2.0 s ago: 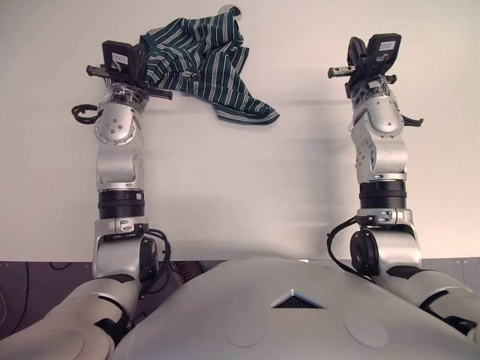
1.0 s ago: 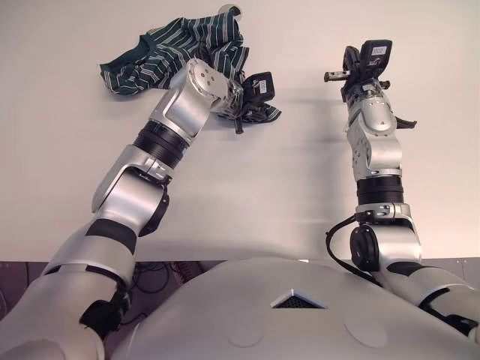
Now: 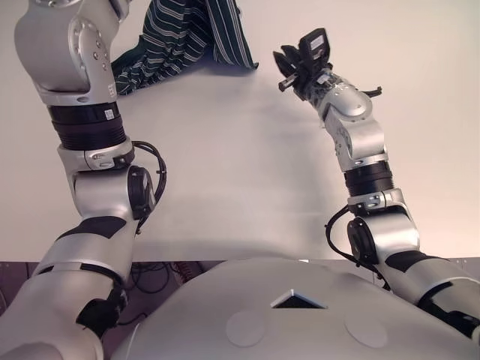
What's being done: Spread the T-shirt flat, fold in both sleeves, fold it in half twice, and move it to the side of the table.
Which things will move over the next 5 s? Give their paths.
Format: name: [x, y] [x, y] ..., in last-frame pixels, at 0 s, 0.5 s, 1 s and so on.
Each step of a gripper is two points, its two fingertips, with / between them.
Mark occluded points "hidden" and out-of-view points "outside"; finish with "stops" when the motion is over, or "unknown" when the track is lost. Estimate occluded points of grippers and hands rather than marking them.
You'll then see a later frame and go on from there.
green striped T-shirt: [186, 36] [186, 36] [187, 36] [194, 28] [225, 9] [249, 9] [240, 16] [241, 106] [243, 151] [254, 141] [274, 111]
left gripper: outside outside outside outside outside outside outside [153, 154]/[154, 159] [173, 167]/[173, 172] [181, 92]/[183, 96] [215, 77]/[217, 81]
right gripper: [273, 52]/[283, 46] [245, 79]/[253, 67] [250, 82]/[257, 72] [259, 55]/[263, 51] outside outside outside [363, 151]/[363, 146] [314, 176]/[312, 169] [298, 98]/[299, 93] [306, 67]/[308, 62]

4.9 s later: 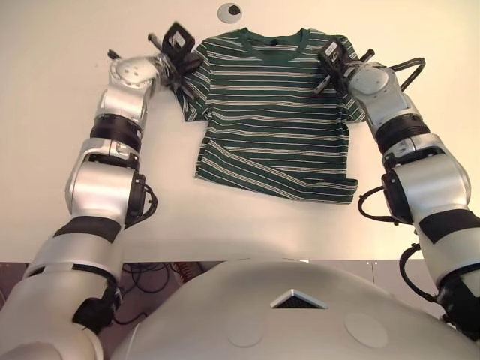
green striped T-shirt: [274, 111] [274, 111] [274, 112] [273, 112] [273, 111] [270, 119] [267, 129] [265, 131] [265, 130] [271, 126] [277, 121]
left gripper: [199, 58]/[202, 61] [263, 136]/[263, 141] [259, 147]/[259, 152] [238, 188]/[238, 192] [237, 140]/[237, 143] [228, 157]/[229, 161] [217, 198]/[217, 201] [208, 161]/[209, 164] [205, 136]/[206, 139] [209, 144]/[210, 148] [224, 151]/[224, 154]
right gripper: [319, 63]/[322, 58] [262, 82]/[262, 78] [247, 99]/[247, 95] [244, 102]/[245, 98] [245, 101]/[245, 97] [245, 102]/[245, 98] [245, 103]/[245, 99] [245, 103]/[245, 99] [253, 129]/[254, 126] [275, 143]/[275, 139] [266, 133]/[267, 129]

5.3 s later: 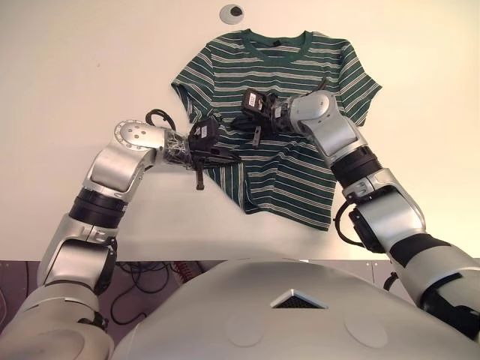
green striped T-shirt: [277, 121] [271, 126] [271, 126] [265, 136] [265, 135] [266, 135] stops
left gripper: [241, 158]/[241, 162] [209, 203]/[208, 207] [231, 151]/[231, 156] [205, 202]/[205, 206] [181, 83]/[183, 88] [187, 71]/[189, 75] [193, 58]/[195, 63] [199, 46]/[201, 50] [241, 55]/[245, 60] [236, 39]/[242, 42] [203, 35]/[208, 38]
right gripper: [230, 125]/[231, 121] [224, 124]/[225, 121] [224, 124]/[225, 121] [220, 125]/[221, 121] [220, 122]/[221, 119] [232, 139]/[233, 136] [244, 156]/[245, 152] [257, 173]/[257, 169] [313, 79]/[320, 74] [363, 85]/[376, 80] [355, 91]/[359, 87]

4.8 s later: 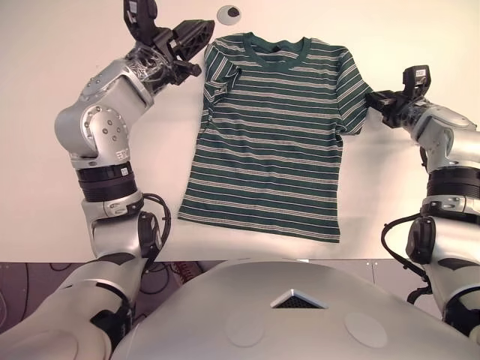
green striped T-shirt: [270, 137] [268, 138] [267, 139] [266, 139] [266, 139] [267, 139] [255, 167] [253, 146] [251, 117] [245, 107] [244, 106]
left gripper: [209, 20]/[215, 22] [193, 58]/[197, 61] [182, 101]/[186, 109] [173, 146]/[178, 164] [188, 182]/[187, 200] [199, 192]/[195, 202] [184, 238]/[183, 243] [187, 158]/[187, 164] [184, 76]/[185, 81] [176, 70]/[179, 75] [202, 81]/[204, 86]
right gripper: [365, 97]/[370, 93] [338, 82]/[342, 78] [331, 121]/[334, 109] [336, 195]/[338, 169] [342, 233]/[337, 210] [332, 224]/[327, 214] [330, 243]/[328, 238] [330, 159]/[331, 153] [327, 85]/[329, 78] [311, 77]/[313, 72] [285, 88]/[286, 83]

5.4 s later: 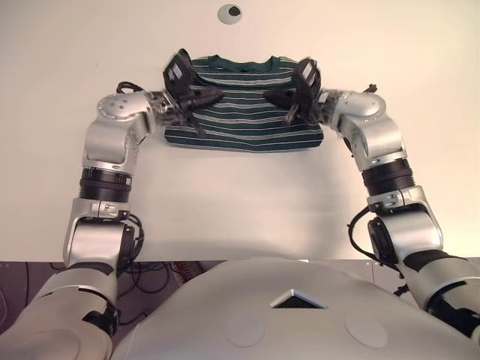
green striped T-shirt: [244, 105] [241, 123] [239, 137] [239, 134] [242, 133] [257, 139] [260, 137] [263, 135] [264, 131] [265, 126] [264, 120]
left gripper: [223, 91]/[224, 95] [235, 138]/[236, 143] [246, 177]/[246, 181] [248, 177]/[248, 181] [240, 166]/[240, 170] [211, 121]/[211, 124] [208, 137]/[208, 145] [206, 153]/[204, 165] [207, 138]/[205, 150] [209, 116]/[208, 125] [209, 89]/[211, 96]
right gripper: [263, 96]/[264, 92] [253, 116]/[254, 112] [249, 116]/[250, 112] [263, 62]/[266, 58] [266, 113]/[267, 109] [280, 169]/[280, 165] [292, 181]/[289, 170] [304, 192]/[299, 176] [312, 167]/[308, 153] [318, 134]/[318, 124] [318, 104]/[321, 96]

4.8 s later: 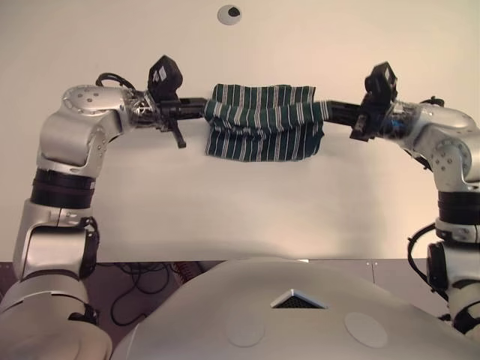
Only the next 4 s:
green striped T-shirt: [265, 123] [262, 115] [262, 115] [265, 111] [386, 102] [428, 107] [443, 115] [449, 119] [449, 119]
left gripper: [210, 103]/[210, 110] [208, 68]/[214, 76] [229, 85]/[231, 89] [226, 123]/[227, 128] [185, 33]/[189, 36] [163, 34]/[167, 36] [147, 65]/[151, 65] [144, 67]/[149, 66] [150, 49]/[155, 48]
right gripper: [322, 113]/[323, 106] [311, 89]/[319, 83] [273, 83]/[275, 78] [259, 86]/[266, 82] [394, 87]/[401, 83] [416, 59]/[422, 56] [401, 22]/[407, 22] [396, 32]/[402, 33] [398, 74]/[403, 74]

